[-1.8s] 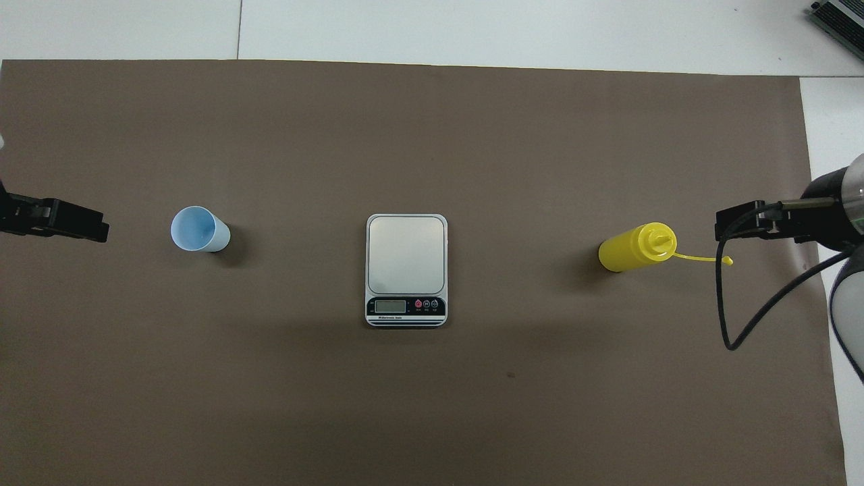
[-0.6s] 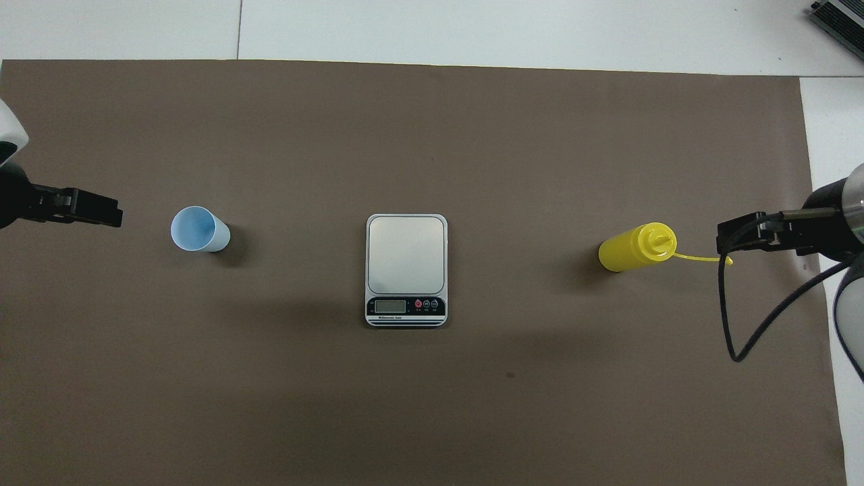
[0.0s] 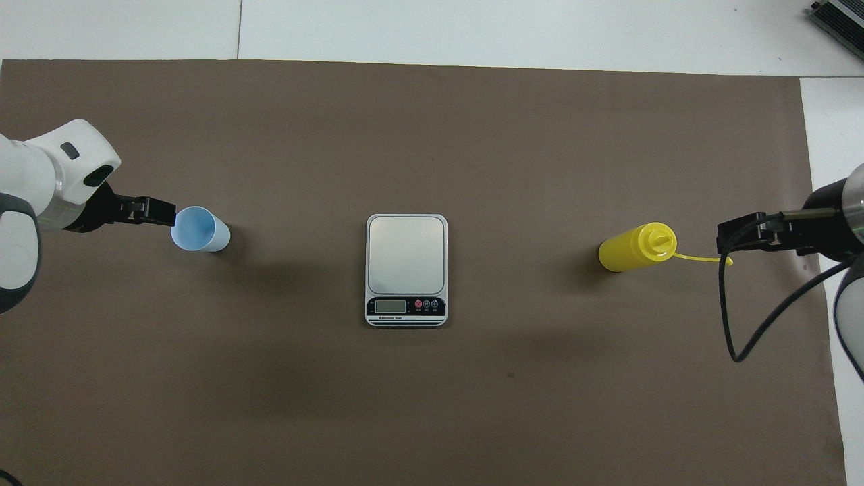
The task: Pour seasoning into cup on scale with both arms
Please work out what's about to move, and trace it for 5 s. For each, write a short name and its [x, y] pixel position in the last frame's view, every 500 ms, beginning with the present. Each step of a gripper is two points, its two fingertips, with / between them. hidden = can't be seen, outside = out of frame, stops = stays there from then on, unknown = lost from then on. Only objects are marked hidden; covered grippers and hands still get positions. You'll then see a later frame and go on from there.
blue plastic cup: [200, 229] [200, 229] [200, 229] [200, 228] [196, 216] [229, 202] [307, 205] [375, 222] [400, 237] [405, 245] [409, 248]
robot's left gripper: [167, 216]/[109, 215] [191, 225]/[139, 225] [203, 227]/[154, 230] [193, 230]/[178, 230] [175, 217]/[173, 217] [200, 200]/[198, 200] [295, 207]/[293, 207] [364, 225]/[362, 225] [382, 236]/[380, 236] [387, 243]/[385, 243] [391, 247]/[389, 247]

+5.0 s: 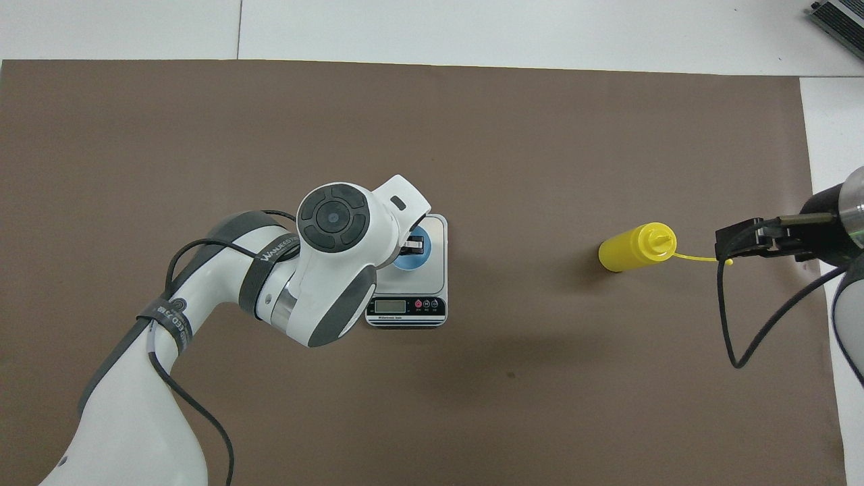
yellow squeeze bottle: [636, 247] [636, 247] [636, 247] [636, 247] [636, 247] [636, 247] [636, 247] [636, 247] [636, 247] [632, 226] [623, 193]
robot's left gripper: [391, 246]/[389, 246] [402, 247]/[377, 246] [357, 206]/[302, 208] [285, 192]/[223, 192] [210, 203]/[142, 197] [152, 215]/[79, 208] [129, 219]/[57, 214] [105, 219]/[29, 217] [93, 223]/[13, 220] stops
robot's right gripper: [797, 251]/[722, 251] [793, 251]/[718, 251] [789, 247]/[722, 258] [790, 245]/[742, 270] [778, 250]/[745, 283] [749, 259]/[726, 296] [698, 242]/[679, 282] [658, 231]/[640, 270] [637, 228]/[621, 268] [631, 211]/[619, 238] [617, 178]/[606, 207]

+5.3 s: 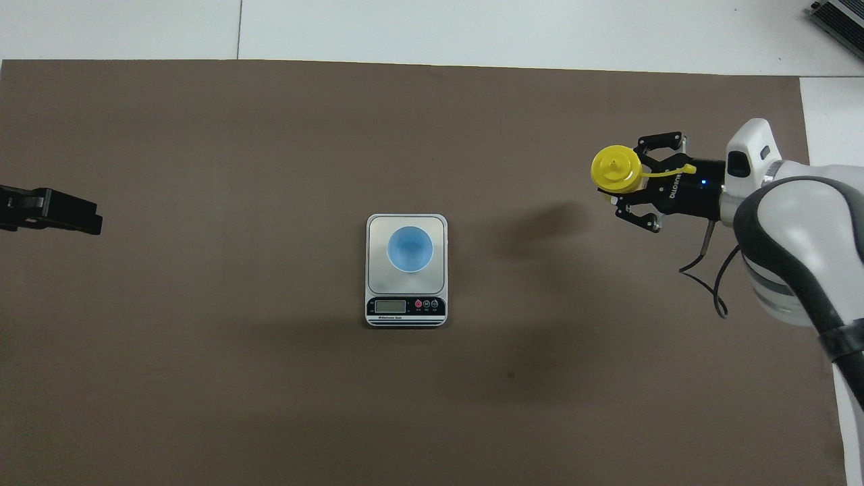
yellow squeeze bottle: [617, 171] [552, 174] [509, 194] [497, 195] [489, 198] [498, 194] [491, 201] [482, 206] [481, 205] [484, 206] [512, 198]
robot's right gripper: [608, 159]/[599, 187] [554, 162]/[547, 190] [517, 182]/[511, 210] [490, 178]/[490, 206] [477, 184]/[486, 209] [485, 178]/[497, 202] [481, 183]/[496, 205] [469, 194]/[485, 215] [469, 191]/[484, 213] [468, 191]/[479, 216] [505, 185]/[507, 214]

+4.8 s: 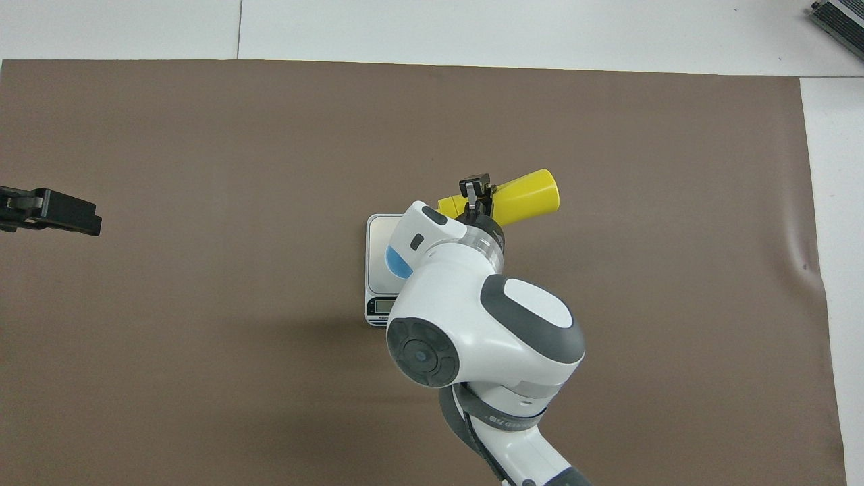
yellow squeeze bottle: [502, 201] [531, 192] [567, 188] [597, 201] [613, 221] [624, 229] [630, 235] stops
robot's right gripper: [492, 185]/[497, 213] [537, 174]/[534, 204] [577, 180]/[569, 208] [591, 190]/[579, 214] [607, 207]/[595, 229] [623, 218]/[613, 240] [632, 208]/[613, 250] [646, 221]/[632, 267] [691, 209]/[681, 260] [756, 177]/[741, 232] [749, 185]/[710, 232]

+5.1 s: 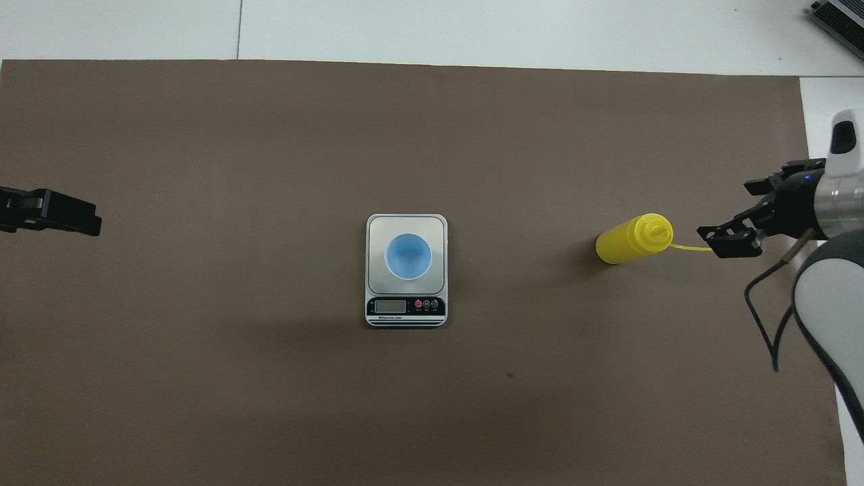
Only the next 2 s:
robot's right gripper: [749, 188]/[704, 230] [770, 201]/[698, 215] [817, 214]/[742, 210] [803, 235]/[729, 227] [803, 234]/[729, 230]

